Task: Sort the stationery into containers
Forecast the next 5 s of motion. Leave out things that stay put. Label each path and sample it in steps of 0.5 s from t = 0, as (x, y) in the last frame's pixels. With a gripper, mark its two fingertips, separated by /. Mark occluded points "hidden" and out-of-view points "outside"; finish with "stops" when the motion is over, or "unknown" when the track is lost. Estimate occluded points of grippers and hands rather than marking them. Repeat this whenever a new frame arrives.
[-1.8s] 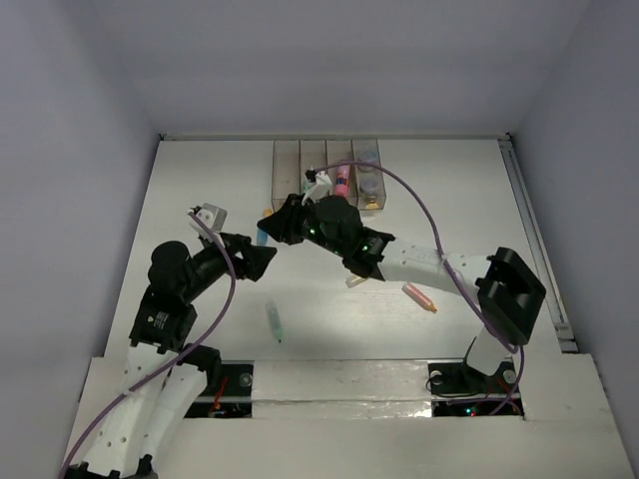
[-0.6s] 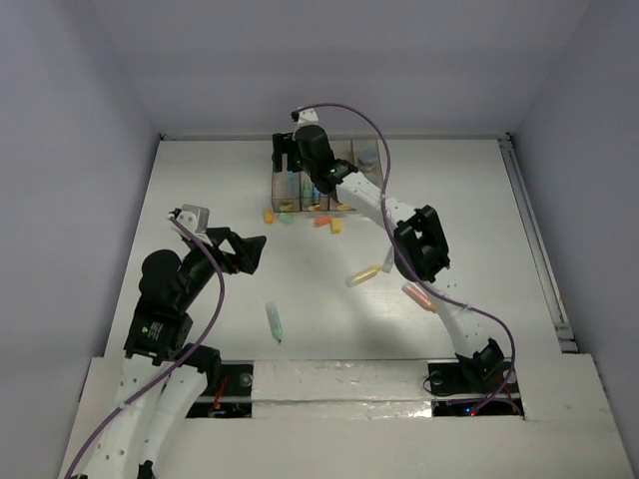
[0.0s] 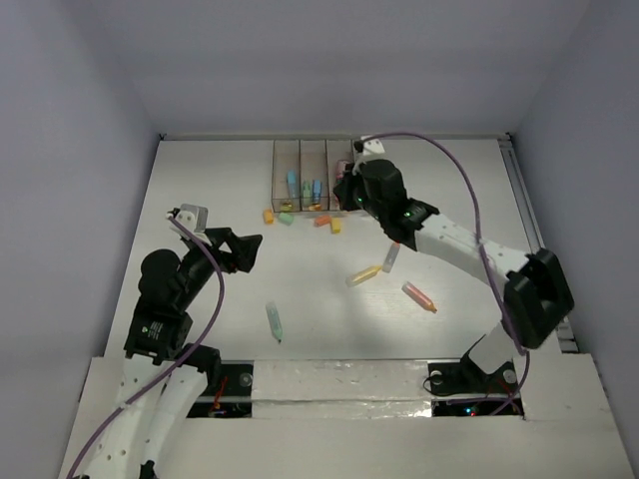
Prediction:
grey highlighter with orange tip: (391, 256) (391, 256) (391, 256) (395, 249) (332, 233) (288, 223) (273, 220) (268, 224) (265, 227) (263, 228) (257, 226)
left gripper: (231, 229)/(263, 236) (237, 233)/(263, 242) (238, 236)/(265, 246) (239, 235)/(266, 247) (252, 237)/(274, 247) (261, 239)/(280, 246) (263, 239)/(280, 246) (265, 239)/(279, 247) (264, 240)/(274, 246) (261, 240)/(269, 245) (255, 238)/(266, 243)
right gripper: (334, 191)/(342, 207) (384, 241)/(401, 245) (381, 258)/(394, 260) (389, 251)/(400, 253) (326, 236)/(336, 240) (283, 227)/(291, 232) (268, 224)/(277, 229) (262, 228)/(272, 234) (260, 233)/(278, 245) (272, 233)/(303, 256) (315, 217)/(331, 235)

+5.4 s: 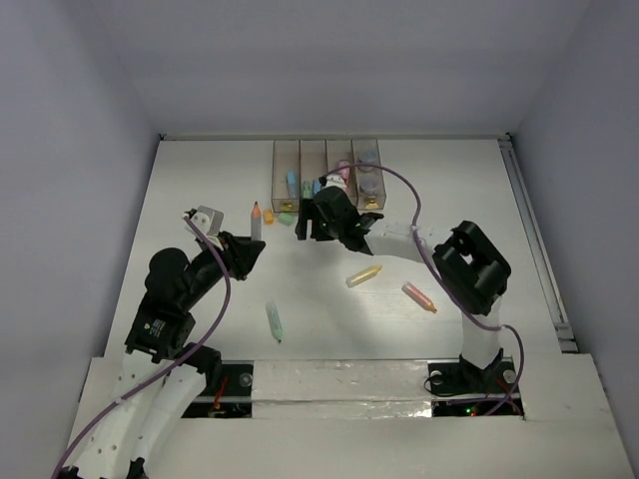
orange highlighter cap: hidden hidden hidden hidden (329, 249) (329, 249) (325, 249) (326, 250) (325, 246) (294, 174) (262, 196)
right gripper: (300, 238)/(316, 239) (305, 230)/(320, 232) (312, 227)/(323, 229) (317, 238)/(328, 238) (322, 262)/(337, 258) (323, 262)/(337, 258) (318, 257)/(332, 253) (321, 255)/(330, 252) (322, 252)/(330, 249) (287, 175)/(296, 180) (255, 196)/(264, 201)

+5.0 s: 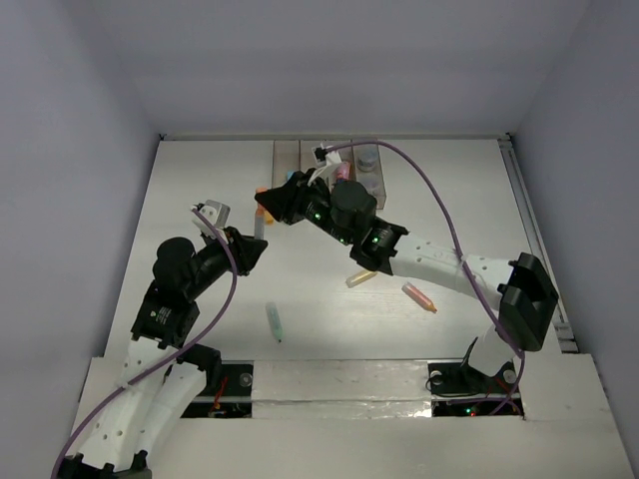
grey highlighter with orange tip: (260, 225) (260, 225) (258, 225) (258, 225) (256, 225) (254, 227) (254, 231) (257, 237) (262, 245) (266, 236) (282, 174)
orange highlighter cap: (262, 196) (257, 191) (257, 190) (256, 193) (256, 198) (254, 202) (256, 207) (259, 215) (266, 226) (269, 217) (287, 156)
left gripper: (257, 237)/(269, 242) (257, 237)/(269, 242) (255, 237)/(267, 242) (255, 237)/(267, 242) (254, 237)/(266, 242) (252, 238)/(264, 243) (251, 243)/(263, 248) (253, 249)/(265, 254) (256, 256)/(268, 263) (261, 246)/(272, 252) (245, 228)/(273, 237)
right gripper: (255, 196)/(264, 201) (250, 190)/(259, 196) (250, 188)/(259, 194) (249, 192)/(258, 197) (249, 197)/(258, 202) (247, 201)/(256, 206) (249, 206)/(258, 211) (253, 214)/(262, 219) (261, 225)/(269, 230) (264, 214)/(272, 220) (283, 147)/(291, 155)

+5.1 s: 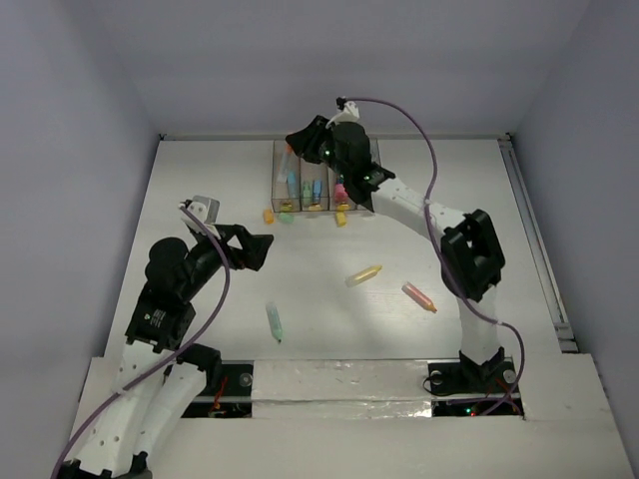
grey highlighter with orange tip: (285, 166) (283, 176) (282, 186) stops
orange highlighter cap: (290, 148) (286, 161) (282, 175) stops
green highlighter: (275, 321) (275, 321) (275, 321) (275, 320) (275, 318) (277, 315) (280, 312) (281, 311) (278, 309) (274, 304) hidden
left gripper: (243, 226)/(274, 236) (236, 225)/(267, 232) (230, 224)/(261, 229) (227, 224)/(258, 229) stops
right gripper: (286, 139)/(294, 147) (292, 157)/(302, 166) (298, 175)/(310, 185) (288, 251)/(301, 250) (277, 330)/(290, 319) (286, 326)/(299, 314) (296, 315)/(309, 303) (289, 320)/(302, 321) (280, 332)/(295, 320) (273, 320)/(286, 310) (275, 324)/(286, 315)

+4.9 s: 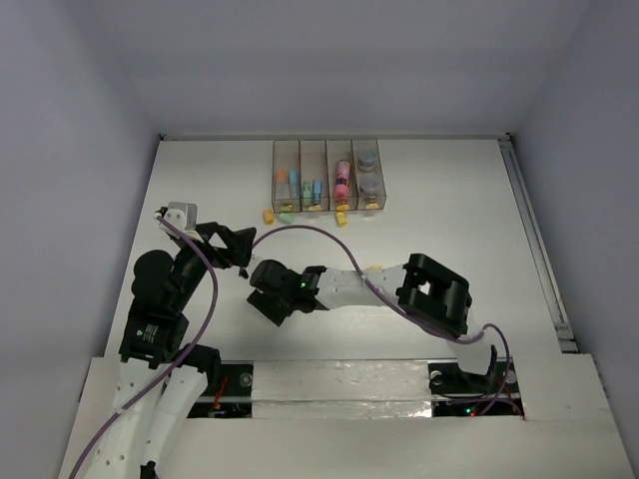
green highlighter: hidden hidden hidden (283, 210) (271, 208) (263, 216) (260, 219) (258, 220) stops
left gripper: (224, 225)/(256, 229) (224, 225)/(256, 229) (227, 224)/(259, 231) (250, 224)/(280, 241) (253, 224)/(283, 243) (257, 228)/(274, 238) (257, 230)/(270, 236) stops
right gripper: (276, 325)/(287, 315) (275, 315)/(284, 310) (296, 288)/(305, 286) (279, 224)/(289, 227) (264, 210)/(274, 215) (257, 218)/(267, 223) (255, 224)/(273, 233) (272, 225)/(305, 247) (297, 223)/(320, 235) (286, 244)/(299, 236) (286, 239)/(298, 232)

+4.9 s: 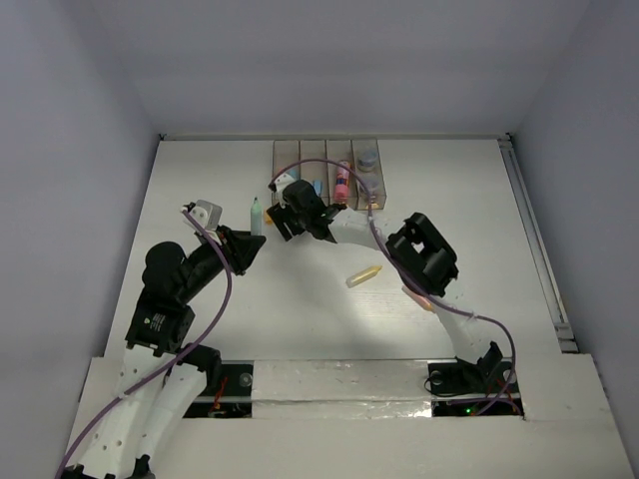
right gripper: (286, 241)/(299, 233) (288, 233)/(297, 229) (304, 247)/(313, 244) (318, 270)/(329, 271) (324, 283)/(339, 272) (309, 296)/(328, 288) (304, 290)/(323, 283) (303, 283)/(319, 278) (303, 277)/(317, 273) (305, 271)/(316, 267) (307, 268)/(316, 265)

